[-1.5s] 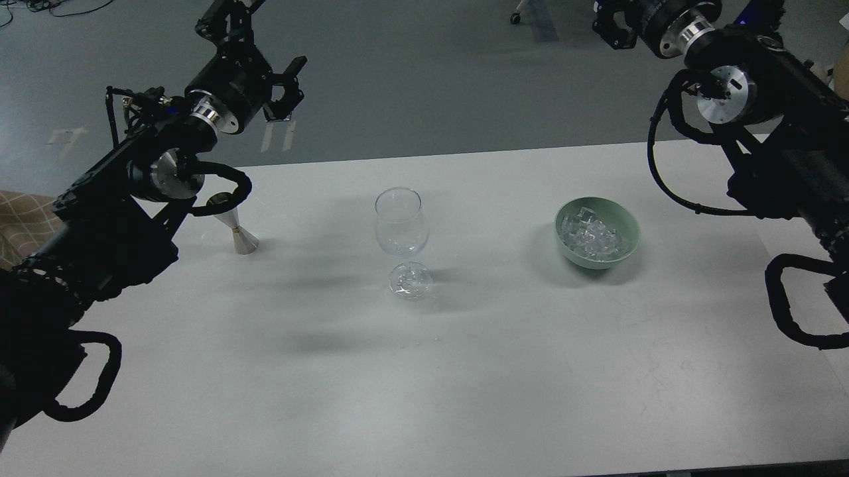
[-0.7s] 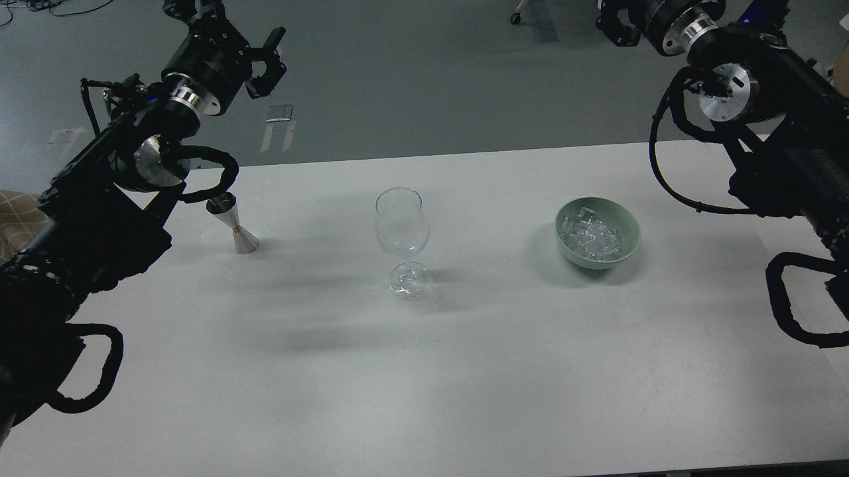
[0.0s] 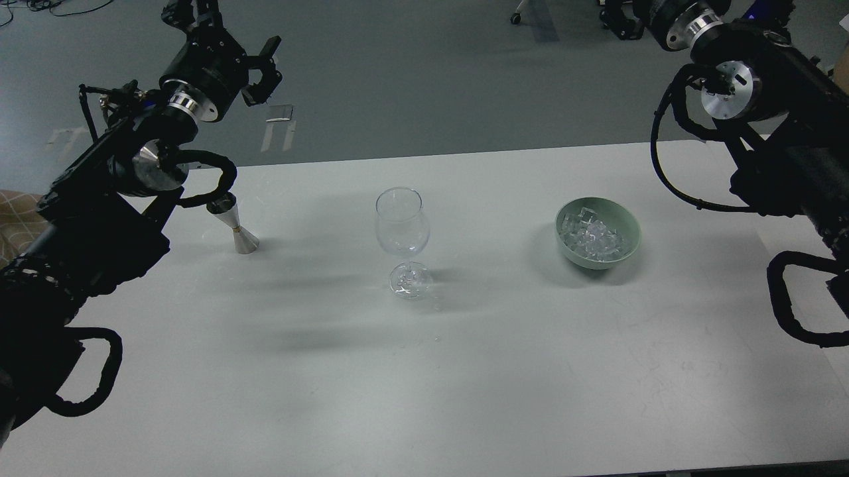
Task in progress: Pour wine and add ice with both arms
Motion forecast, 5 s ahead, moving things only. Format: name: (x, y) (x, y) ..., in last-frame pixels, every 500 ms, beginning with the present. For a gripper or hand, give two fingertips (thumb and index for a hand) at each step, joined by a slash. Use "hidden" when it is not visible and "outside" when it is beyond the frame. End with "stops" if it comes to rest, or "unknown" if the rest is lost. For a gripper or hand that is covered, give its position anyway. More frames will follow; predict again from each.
hand on the left: (277, 38)/(208, 0) (260, 91)/(192, 49) (243, 144)/(177, 97) (246, 203)/(185, 167) (247, 243)/(202, 225) (247, 245)/(213, 234) (247, 236)/(215, 227) (248, 229)/(217, 220) (244, 217)/(211, 214) (247, 209)/(209, 209) (244, 200)/(207, 202)
hand on the right: (602, 0)/(650, 0) (616, 0)/(664, 0) (629, 0)/(677, 0) stops
robot's left gripper: outside/(276, 35) (213, 9)/(269, 59) (163, 48)/(230, 98) (182, 173)/(241, 205) (205, 231)/(239, 245) (212, 235)/(244, 244) (201, 226)/(230, 233) (216, 222)/(245, 229) (213, 210)/(241, 216) (218, 204)/(244, 210) (219, 195)/(241, 200)

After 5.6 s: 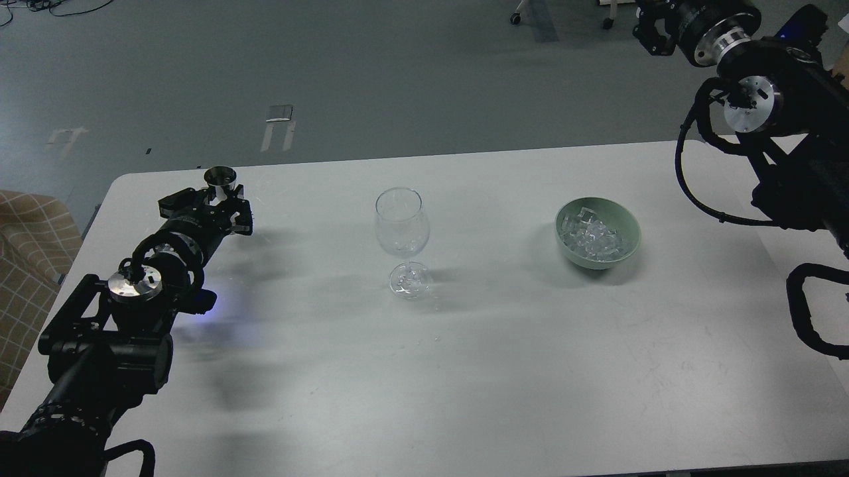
steel jigger: (228, 197) (228, 170) (230, 139) (232, 109) (287, 107) (335, 138) (347, 154) (344, 164) (354, 166) (354, 172) (356, 175)
hand on the left: (240, 187)/(211, 189) (242, 163)/(212, 168) (247, 135)/(216, 143) (252, 108)/(220, 118) (308, 110)/(274, 117) (353, 144)/(322, 142) (359, 169)/(333, 154) (353, 179)/(331, 162) (362, 182)/(340, 162) (358, 187)/(340, 167) (357, 189)/(340, 168)
robot's left gripper: (220, 184)/(238, 188) (216, 148)/(225, 150) (190, 115)/(196, 116) (243, 102)/(247, 103) (307, 109)/(311, 111) (355, 135)/(357, 137) (358, 149)/(360, 151) (351, 154)/(354, 157) (362, 157)/(364, 159) (360, 161)/(361, 164) (359, 163)/(360, 166)

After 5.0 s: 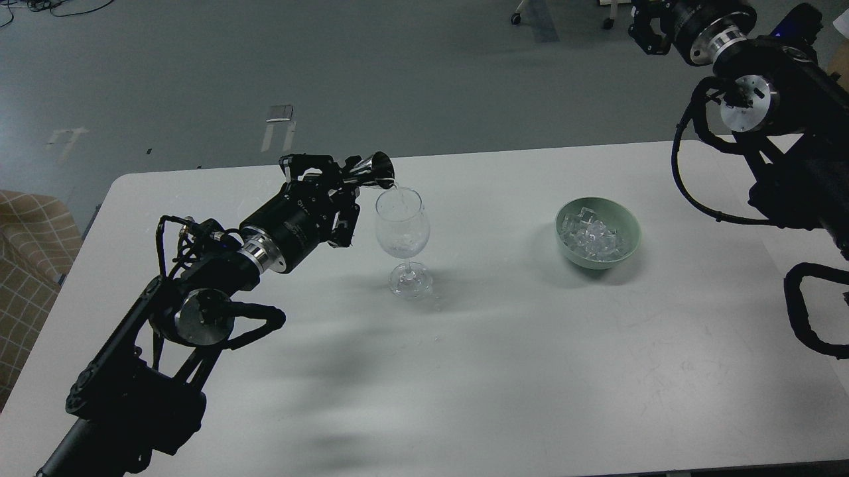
steel jigger: (356, 175) (358, 176) (361, 178) (361, 168) (350, 155) (352, 155) (280, 140) (223, 133) (243, 160) (264, 171) (267, 183)
hand on the left: (357, 189)/(340, 168) (357, 191)/(343, 168) (360, 185)/(348, 168) (363, 145)/(348, 160) (352, 130)/(337, 147) (354, 130)/(338, 147) (292, 128)/(268, 142) (241, 131)/(212, 143) (259, 156)/(232, 168) (278, 167)/(253, 178) (281, 171)/(251, 182)
hand on the right: (630, 0)/(678, 0) (631, 0)/(679, 0) (632, 0)/(680, 0) (634, 0)/(682, 0) (637, 0)/(685, 0) (649, 0)/(698, 0) (652, 0)/(701, 0) (655, 1)/(704, 0) (656, 7)/(705, 0) (662, 13)/(711, 0) (658, 17)/(707, 0)
robot's left gripper: (359, 163)/(360, 166) (361, 163)/(362, 165) (363, 162)/(364, 163) (364, 153)/(364, 154) (349, 133)/(349, 135) (353, 136)/(353, 136) (282, 90)/(282, 90) (223, 128)/(223, 128) (249, 153)/(252, 153) (263, 165)/(277, 168) (261, 167)/(279, 170)
robot's right gripper: outside outside outside outside outside outside outside outside outside/(660, 6) outside/(666, 13) outside/(661, 17)

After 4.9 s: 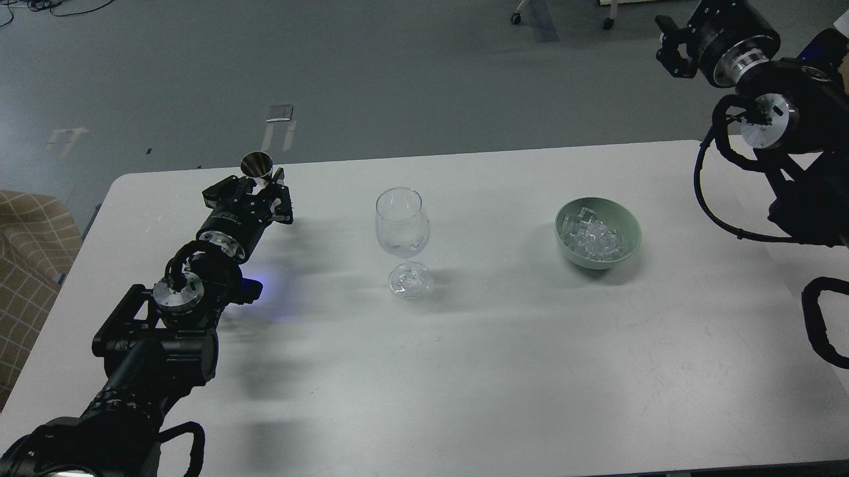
steel jigger: (267, 183) (268, 183) (268, 192) (268, 202) (268, 211) stops
hand on the left: (281, 171)/(251, 182) (282, 171)/(252, 182) (284, 176)/(250, 180) (286, 180)/(249, 178) (288, 184)/(248, 175) (283, 156)/(239, 146) (275, 98)/(212, 79) (272, 81)/(204, 55) (281, 80)/(214, 47) (285, 90)/(219, 54) (289, 102)/(223, 67)
hand on the right: (658, 17)/(707, 0) (658, 18)/(707, 0) (658, 22)/(707, 0) (657, 24)/(706, 0) (657, 25)/(706, 0) (660, 20)/(709, 0) (666, 3)/(717, 0) (662, 33)/(695, 33) (607, 90)/(611, 89) (581, 177)/(570, 175) (592, 199)/(580, 196)
robot's left gripper: (261, 167)/(279, 171) (261, 168)/(281, 172) (257, 178)/(279, 182) (255, 179)/(282, 184) (249, 178)/(286, 185) (237, 152)/(286, 163) (213, 76)/(274, 94) (213, 43)/(275, 73) (220, 44)/(281, 76) (221, 59)/(282, 90) (221, 73)/(281, 103)
robot's right gripper: outside/(661, 17) outside/(662, 18) outside/(662, 24) outside/(661, 24) outside/(661, 24) outside/(663, 22) outside outside/(683, 5) (604, 41)/(639, 61) (575, 177)/(606, 171) (584, 210)/(615, 191)

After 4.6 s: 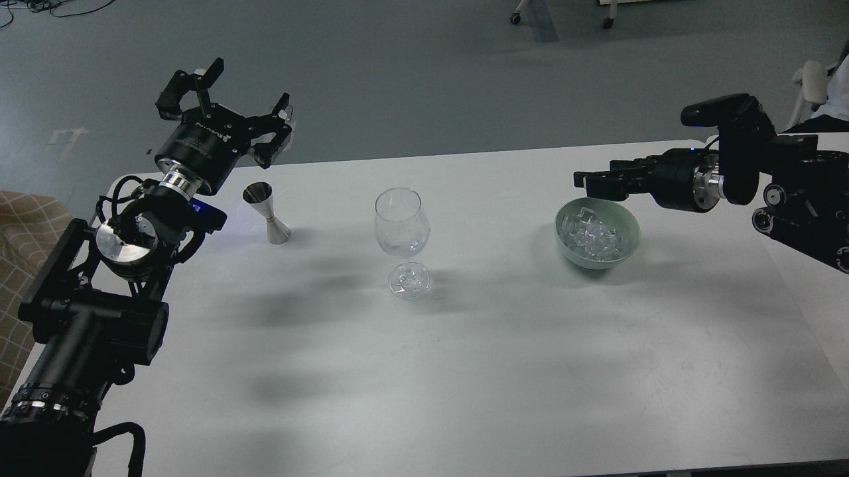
clear ice cube: (594, 231) (594, 231) (594, 231) (594, 231) (594, 231) (594, 231) (595, 229) (610, 198) (554, 139) (444, 138) (393, 168)
hand on the left: (287, 95)/(220, 60) (290, 104)/(224, 69) (291, 111)/(227, 76) (289, 114)/(225, 80) (289, 115)/(224, 80) (289, 125)/(225, 91) (288, 125)/(225, 91) (288, 125)/(224, 91) (286, 124)/(223, 90) (278, 121)/(214, 87) (275, 118)/(210, 85)
hand on the right: (585, 182)/(574, 179) (594, 204)/(582, 201) (598, 224)/(584, 220) (587, 233)/(573, 229) (591, 232)/(579, 228) (595, 232)/(585, 225) (601, 233)/(591, 228) (614, 200)/(602, 200) (563, 133)/(546, 142) (455, 130)/(438, 142) (402, 158)/(386, 172)
robot's left gripper: (222, 64)/(282, 95) (224, 74)/(284, 105) (227, 80)/(286, 111) (227, 83)/(286, 114) (226, 83)/(285, 114) (227, 94)/(285, 124) (227, 94)/(284, 124) (226, 94)/(284, 124) (227, 92)/(284, 122) (217, 91)/(275, 121) (212, 89)/(271, 118)
robot's right gripper: (578, 183)/(610, 173) (586, 214)/(616, 195) (592, 224)/(620, 207) (578, 233)/(606, 215) (584, 233)/(606, 219) (588, 231)/(604, 221) (596, 234)/(603, 230) (612, 203)/(618, 200) (558, 139)/(564, 135) (434, 147)/(440, 141) (387, 174)/(395, 166)

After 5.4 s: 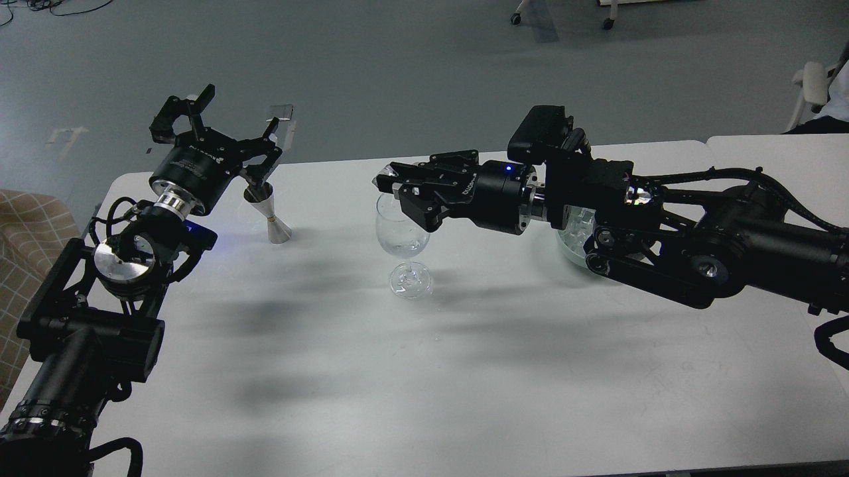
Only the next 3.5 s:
clear ice cube: (385, 178) (394, 183) (402, 240) stops
hand on the left: (276, 119)/(212, 86) (279, 116)/(214, 83) (275, 115)/(210, 80) (273, 109)/(207, 72) (280, 88)/(217, 48) (279, 70)/(214, 28) (283, 67)/(217, 25) (287, 64)/(221, 22)
hand on the right: (394, 168)/(378, 183) (402, 166)/(384, 180) (401, 158)/(380, 176) (414, 74)/(374, 97) outside outside outside (544, 16)/(596, 0)
robot's left gripper: (214, 89)/(273, 119) (215, 87)/(274, 117) (212, 85)/(272, 115) (206, 74)/(266, 107) (218, 49)/(275, 86) (210, 20)/(273, 56) (214, 32)/(276, 69) (227, 25)/(286, 64)
robot's right gripper: (382, 187)/(391, 178) (387, 188)/(398, 177) (381, 194)/(402, 173) (385, 63)/(429, 42) outside outside outside outside/(545, 15)

